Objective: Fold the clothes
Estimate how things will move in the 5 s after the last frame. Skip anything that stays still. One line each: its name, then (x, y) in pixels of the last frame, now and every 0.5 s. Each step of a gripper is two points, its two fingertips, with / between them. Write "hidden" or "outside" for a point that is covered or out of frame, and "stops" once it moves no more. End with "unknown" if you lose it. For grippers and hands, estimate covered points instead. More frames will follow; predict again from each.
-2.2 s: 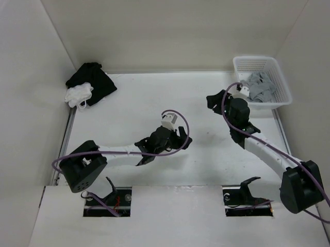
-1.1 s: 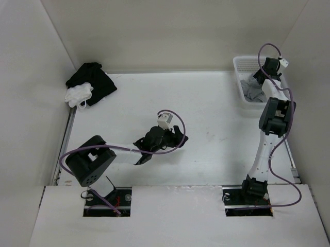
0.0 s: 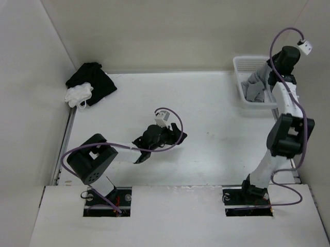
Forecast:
grey tank top: (259, 84) (230, 86) (204, 121) (187, 156) (187, 156) (186, 151) (179, 116) (170, 62) (171, 107) (171, 118) (171, 118)
robot's left gripper: (178, 133)/(186, 135) (162, 119)/(171, 118) (130, 122)/(139, 118) (139, 142)/(148, 139) (149, 150)/(155, 149) (151, 151)/(152, 151) (147, 87)/(148, 86) (115, 49)/(116, 48) (126, 137)/(130, 136) (123, 144)/(130, 140) (123, 148)/(129, 144)
robot's right gripper: (275, 56)/(275, 56) (262, 17)/(262, 17) (169, 138)/(173, 137) (190, 146)/(195, 147) (190, 160)/(197, 162) (191, 162)/(191, 162) (192, 76)/(192, 76) (209, 42)/(209, 42) (193, 143)/(193, 143) (197, 145)/(203, 146) (198, 148)/(203, 149)

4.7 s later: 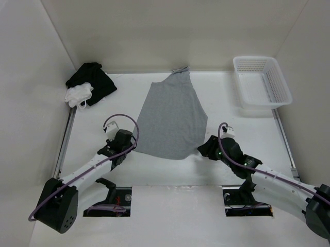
grey tank top: (171, 118) (171, 118) (170, 118) (168, 120) (169, 121) (172, 121) (172, 121) (172, 121) (175, 114) (165, 110) (164, 78)
robot's left gripper: (122, 148)/(129, 144) (126, 145)/(128, 144) (123, 132)/(124, 131) (124, 132)/(126, 131) (125, 134)/(127, 133) (127, 136)/(128, 136) (131, 136)/(132, 135) (131, 135)/(132, 134) (122, 106)/(123, 106) (71, 71)/(73, 71) (117, 55)/(118, 54)
robot's right gripper: (198, 148)/(204, 149) (197, 147)/(203, 148) (200, 144)/(207, 147) (194, 142)/(194, 142) (203, 138)/(203, 138) (199, 143)/(201, 144) (197, 158)/(202, 159) (196, 157)/(196, 157) (224, 117)/(224, 117) (250, 68)/(250, 68) (215, 44)/(215, 44)

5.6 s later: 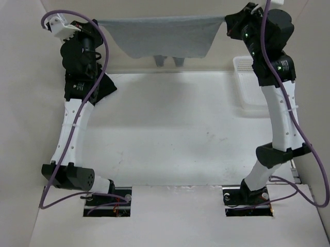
grey tank top: (162, 37) (165, 100) (158, 134) (158, 122) (159, 112) (158, 110) (158, 110) (158, 110) (159, 110) (160, 112) (160, 140)
robot's left gripper: (93, 21)/(95, 20) (114, 107)/(116, 106) (115, 145)/(116, 144) (114, 112)/(115, 111) (118, 85)/(120, 83) (126, 114)/(130, 111) (119, 136)/(124, 130) (122, 132)/(124, 129) (123, 130)/(123, 128) (121, 116)/(122, 115) (103, 117)/(104, 117)
robot's right gripper: (227, 16)/(227, 16) (207, 114)/(207, 114) (198, 172)/(198, 172) (200, 110)/(200, 110) (191, 79)/(193, 80) (195, 108)/(195, 108) (196, 130)/(199, 131) (194, 129)/(199, 132) (192, 128)/(193, 129) (198, 123)/(198, 123) (219, 130)/(219, 130)

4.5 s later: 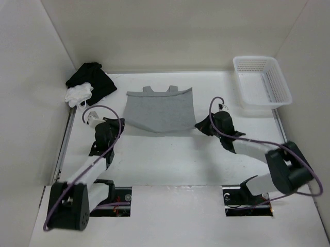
grey tank top: (160, 112) (160, 140) (164, 139) (165, 138) (164, 135) (163, 135) (163, 139) (163, 139) (172, 140) (181, 140) (175, 139)
robot's left gripper: (122, 120)/(123, 119) (104, 115)/(104, 115) (120, 119)/(121, 118) (126, 97)/(127, 96) (123, 120)/(124, 119) (122, 139)/(123, 138) (116, 142)/(118, 140) (150, 139)/(153, 138) (150, 133)/(153, 132) (151, 132)/(155, 131) (144, 131)/(147, 129)
robot's right gripper: (195, 125)/(195, 125) (218, 129)/(218, 129) (206, 117)/(206, 117) (201, 99)/(201, 99) (207, 122)/(207, 122) (203, 144)/(203, 144) (200, 147)/(204, 149) (198, 142)/(200, 143) (204, 140)/(204, 140) (203, 129)/(203, 129) (171, 127)/(171, 127)

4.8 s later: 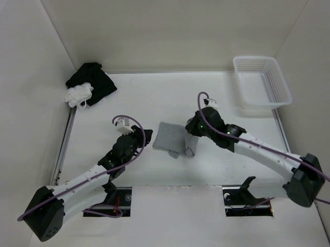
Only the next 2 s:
robot's left gripper: (148, 131)/(151, 130) (142, 130)/(145, 129) (163, 131)/(166, 131) (160, 142)/(163, 141) (154, 137)/(158, 135)
robot's right gripper: (186, 127)/(186, 127) (159, 131)/(162, 132) (172, 124)/(172, 124) (188, 130)/(188, 130) (185, 120)/(189, 122)

